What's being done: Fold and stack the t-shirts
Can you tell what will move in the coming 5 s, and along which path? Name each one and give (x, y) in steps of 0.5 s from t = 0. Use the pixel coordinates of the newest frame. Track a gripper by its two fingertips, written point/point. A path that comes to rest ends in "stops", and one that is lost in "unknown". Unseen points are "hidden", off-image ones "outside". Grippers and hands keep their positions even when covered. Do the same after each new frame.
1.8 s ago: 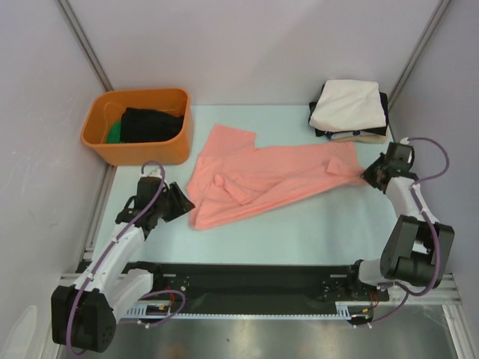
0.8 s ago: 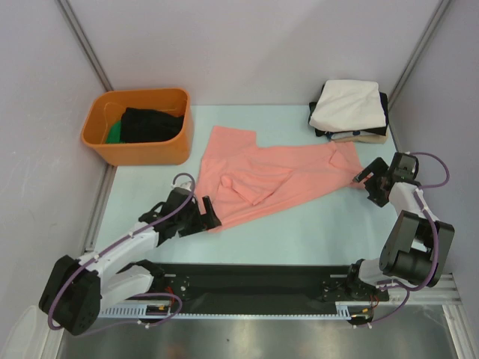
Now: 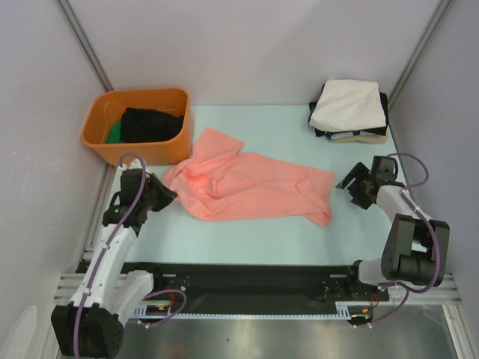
pink t-shirt: (247, 183) (249, 183) (249, 183) (249, 183) (255, 171) (263, 149) (256, 177) (252, 194) (252, 194) (258, 194) (265, 196)
robot's left gripper: (174, 194)/(174, 194) (179, 204)/(179, 204) (178, 203)/(178, 203) (178, 203)/(178, 203) (175, 195)/(175, 195) (170, 128)/(170, 128) (164, 174)/(164, 174) (166, 216)/(184, 202) (179, 227)/(200, 216) (178, 236)/(198, 224) (174, 227)/(193, 215)
robot's right gripper: (338, 186)/(352, 199) (309, 199)/(322, 208) (312, 208)/(322, 216) (317, 206)/(321, 210) (324, 189)/(324, 189) (347, 112)/(347, 112) (343, 179)/(343, 179) (334, 185)/(349, 203) (331, 205)/(345, 221) (344, 211)/(344, 211) (355, 200)/(365, 221)

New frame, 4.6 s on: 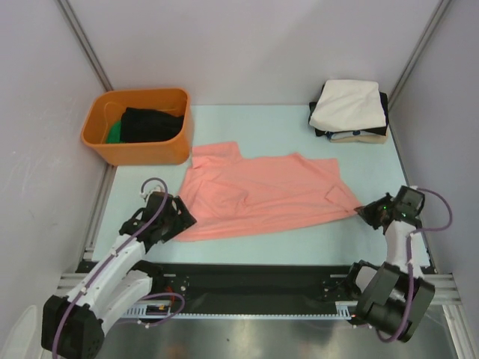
pink t-shirt: (260, 194) (267, 196) (268, 197) (268, 197) (268, 197) (268, 197) (270, 194) (273, 192) (276, 201) (275, 208) (275, 208)
robot's left gripper: (177, 232)/(194, 221) (176, 216)/(196, 205) (197, 150)/(218, 144) (198, 150)/(217, 146) (200, 153)/(218, 150) (208, 150)/(208, 150) (212, 139)/(212, 139) (204, 139)/(204, 139) (200, 170)/(200, 170) (193, 213)/(208, 212) (198, 217)/(221, 214)
robot's right gripper: (357, 210)/(357, 210) (350, 192)/(363, 211) (337, 159)/(354, 174) (335, 149)/(353, 162) (329, 157)/(345, 166) (340, 162)/(340, 162) (345, 145)/(345, 145) (355, 141)/(355, 141) (359, 162)/(359, 162) (352, 166)/(367, 180) (321, 162)/(336, 170)

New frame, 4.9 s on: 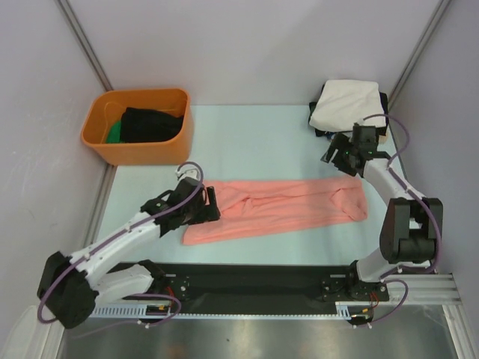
pink t-shirt: (275, 208) (275, 208) (270, 202) (278, 192) (278, 190) (278, 190) (277, 189) (280, 180) (283, 174) stops
robot's left gripper: (196, 217)/(219, 214) (209, 219)/(229, 216) (237, 163)/(253, 161) (253, 110)/(276, 110) (180, 160)/(206, 160) (179, 193)/(203, 195) (180, 192)/(204, 195) (180, 192)/(204, 195) (180, 192)/(204, 194) (190, 198)/(214, 196) (221, 219)/(239, 220)
robot's right gripper: (323, 159)/(340, 168) (312, 187)/(325, 193) (286, 224)/(298, 229) (255, 201)/(272, 201) (279, 133)/(295, 137) (271, 123)/(284, 126) (262, 132)/(262, 132) (288, 114)/(288, 114) (283, 110)/(299, 121) (281, 95)/(305, 103) (304, 216)/(325, 223)

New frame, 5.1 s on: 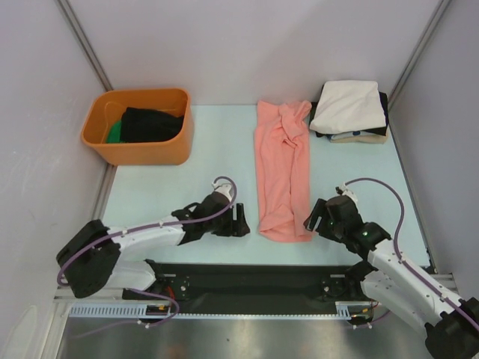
pink t-shirt: (284, 172) (284, 172) (283, 169) (279, 181) stops
robot's left gripper: (232, 229)/(249, 230) (251, 231)/(265, 231) (263, 224)/(263, 224) (239, 255)/(252, 256) (227, 252)/(245, 253) (215, 259)/(232, 259) (215, 258)/(232, 258) (216, 258)/(232, 258) (222, 256)/(238, 256) (228, 251)/(249, 250) (251, 241)/(261, 240)
robot's right gripper: (305, 223)/(323, 230) (305, 235)/(316, 239) (307, 226)/(307, 226) (295, 249)/(314, 254) (301, 243)/(313, 247) (306, 240)/(310, 242) (304, 244)/(311, 247) (305, 245)/(305, 245) (256, 244)/(280, 241) (294, 244)/(311, 249) (299, 250)/(303, 252)

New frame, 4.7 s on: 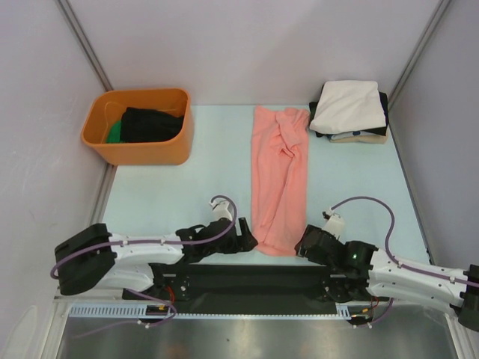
pink t-shirt: (279, 181) (278, 185) (276, 180) (275, 171) (276, 168) stops
robot's left gripper: (237, 243)/(256, 241) (257, 244)/(257, 244) (249, 255)/(249, 255) (250, 204)/(250, 204) (254, 179)/(254, 179) (253, 172)/(253, 172) (235, 148)/(255, 140) (227, 196)/(248, 191) (237, 208)/(252, 204) (246, 205)/(254, 203) (254, 207)/(254, 207)
robot's right gripper: (296, 247)/(312, 252) (301, 252)/(301, 252) (300, 264)/(300, 264) (307, 205)/(307, 205) (304, 178)/(304, 178) (300, 172)/(300, 172) (297, 144)/(315, 151) (300, 202)/(317, 209) (296, 207)/(307, 213) (298, 210)/(301, 211) (299, 210)/(299, 210)

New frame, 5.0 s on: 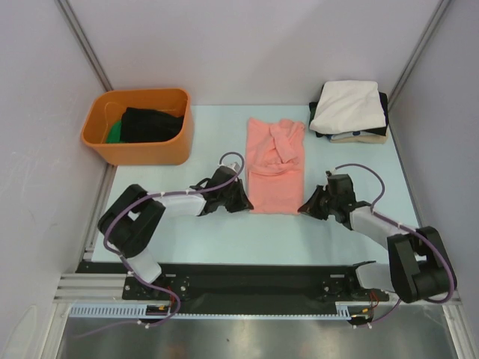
pink t-shirt: (275, 167) (262, 198) (260, 202) (259, 198) (258, 194) (255, 186) (253, 181) stops
robot's left gripper: (253, 207)/(253, 207) (247, 235)/(247, 235) (235, 230)/(235, 230) (227, 192)/(227, 192) (227, 175)/(227, 175) (225, 164)/(225, 164) (212, 159)/(225, 153) (232, 172)/(244, 170) (232, 211)/(240, 209) (197, 211)/(212, 208) (172, 195)/(194, 194)
robot's right gripper: (300, 210)/(300, 210) (303, 228)/(303, 228) (301, 220)/(301, 220) (293, 182)/(293, 182) (285, 165)/(285, 165) (278, 154)/(278, 154) (275, 141)/(291, 147) (269, 174)/(276, 176) (280, 201)/(285, 204) (278, 203)/(297, 208) (281, 170)/(295, 178)

